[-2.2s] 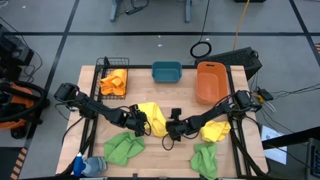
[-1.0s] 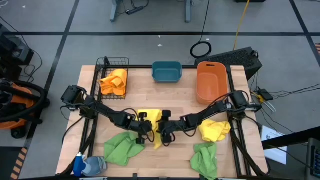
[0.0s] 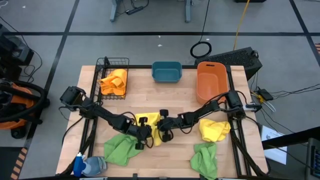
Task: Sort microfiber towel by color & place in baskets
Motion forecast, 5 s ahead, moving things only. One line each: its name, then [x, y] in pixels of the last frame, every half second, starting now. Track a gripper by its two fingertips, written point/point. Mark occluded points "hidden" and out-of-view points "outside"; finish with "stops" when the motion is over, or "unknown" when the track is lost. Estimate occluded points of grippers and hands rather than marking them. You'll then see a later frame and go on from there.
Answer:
yellow microfiber towel: [150, 127] [156, 125] [163, 124] [169, 126] [174, 139] [172, 146] [168, 149] [168, 152] [169, 152] [167, 146] [162, 134]
robot's left gripper: [150, 136]/[150, 137] [150, 140]/[150, 141] [150, 135]/[149, 137] [155, 137]/[154, 139] [162, 146]/[162, 147] [164, 141]/[161, 150] [167, 143]/[163, 158] [170, 139]/[166, 154] [169, 147]/[166, 155] [167, 143]/[166, 144] [158, 128]/[158, 129]
robot's right gripper: [156, 126]/[156, 126] [161, 125]/[161, 125] [167, 126]/[167, 126] [177, 125]/[177, 125] [182, 140]/[182, 140] [179, 145]/[179, 145] [172, 150]/[172, 150] [171, 151]/[171, 151] [169, 151]/[169, 151] [170, 146]/[169, 141] [170, 140]/[171, 127]

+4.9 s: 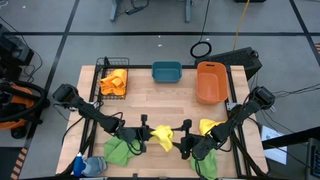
yellow microfiber towel: [163, 136] [158, 125] [158, 123] [158, 125] [158, 127] [157, 130] [157, 133] [158, 125] [164, 88] [167, 69] [173, 71]
robot's left gripper: [160, 132]/[160, 133] [155, 121]/[156, 122] [155, 121]/[155, 122] [153, 119]/[153, 120] [156, 125]/[156, 126] [157, 128]/[157, 129] [158, 131]/[157, 138] [148, 120]/[150, 130] [139, 112]/[142, 123] [140, 113]/[142, 123] [145, 116]/[147, 127]
robot's right gripper: [170, 141]/[171, 129] [164, 136]/[167, 123] [165, 135]/[167, 122] [165, 139]/[168, 124] [160, 134]/[164, 119] [157, 133]/[158, 124] [158, 131]/[159, 130] [160, 123]/[160, 122] [169, 87]/[170, 86] [172, 69]/[172, 68] [178, 72]/[179, 71]

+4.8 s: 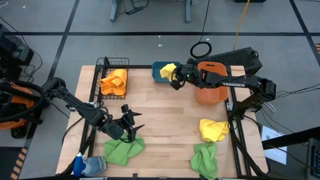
yellow microfiber towel: [169, 71] [180, 71] [191, 73] [197, 75] [198, 76] [204, 73] [208, 73] [208, 76] [209, 78] [209, 79] [209, 81]
robot's left gripper: [142, 114]/[145, 125] [148, 118]/[150, 129] [149, 119]/[151, 129] [149, 119]/[151, 129] [152, 120]/[153, 130] [152, 119]/[154, 129] [154, 120]/[155, 130] [154, 120]/[155, 131] [154, 120]/[155, 131] [154, 120]/[155, 131] [154, 123]/[154, 134]
robot's right gripper: [174, 71]/[175, 70] [185, 71]/[186, 70] [197, 70]/[198, 69] [199, 78]/[200, 77] [203, 76]/[204, 75] [209, 75]/[210, 74] [213, 74]/[214, 74] [211, 78]/[212, 78] [210, 78]/[218, 76] [207, 76]/[218, 73] [198, 110]/[201, 102]

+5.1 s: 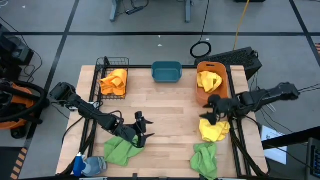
yellow microfiber towel: [214, 130] [212, 130] [207, 129] [198, 127] [190, 123] [191, 106] [204, 89] [212, 86] [213, 85] [210, 88] [209, 88]
robot's left gripper: [154, 123]/[154, 134] [154, 120]/[155, 131] [155, 120]/[156, 130] [155, 120]/[156, 130] [155, 120]/[156, 130] [155, 120]/[156, 130] [155, 120]/[155, 131] [154, 126]/[154, 136] [146, 137]/[145, 147] [144, 140]/[142, 150] [141, 142]/[140, 152]
robot's right gripper: [199, 116]/[203, 108] [210, 132]/[216, 123] [206, 133]/[213, 125] [201, 130]/[203, 127] [186, 126]/[187, 125] [188, 107]/[188, 107] [203, 90]/[203, 89] [211, 86]/[212, 85] [212, 87]/[212, 87] [206, 90]/[208, 89] [204, 87]/[211, 84]

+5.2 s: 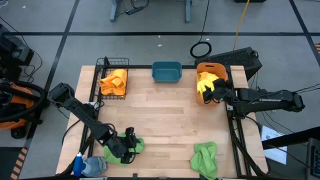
green microfiber towel: [123, 148] [123, 148] [124, 147] [126, 146] [133, 146] [143, 136] [156, 126] [163, 113] [164, 98] [166, 87] [171, 96]
robot's left gripper: [141, 143]/[139, 153] [133, 143]/[133, 153] [127, 149]/[125, 160] [127, 146]/[126, 158] [131, 147]/[129, 154] [142, 138]/[142, 140] [158, 126]/[158, 127] [168, 123]/[167, 124] [170, 107]/[170, 108] [166, 81]/[166, 82] [161, 70]/[161, 71]
robot's right gripper: [205, 86]/[212, 82] [192, 97]/[196, 91] [185, 118]/[186, 112] [184, 126]/[184, 119] [184, 126]/[184, 119] [184, 126]/[184, 119] [182, 126]/[183, 118] [178, 124]/[179, 117] stops

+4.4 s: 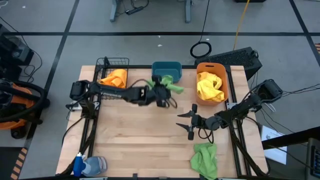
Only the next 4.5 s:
green microfiber towel: [166, 85] [170, 94] [175, 104] [179, 113] [182, 116] [182, 118] [178, 118] [177, 118] [178, 118] [179, 117]
robot's left gripper: [167, 85]/[167, 86] [161, 70]/[162, 71] [170, 91]/[170, 92] [177, 113]/[177, 115] [182, 118]/[182, 119] [182, 118]/[181, 127] [164, 112]/[164, 124] [161, 129]/[161, 142] [169, 126]/[172, 139] [170, 116]/[174, 129]
robot's right gripper: [176, 123]/[177, 116] [177, 124]/[178, 117] [179, 112]/[182, 106] [176, 118]/[179, 108] [175, 126]/[176, 114] [176, 120]/[176, 120] stops

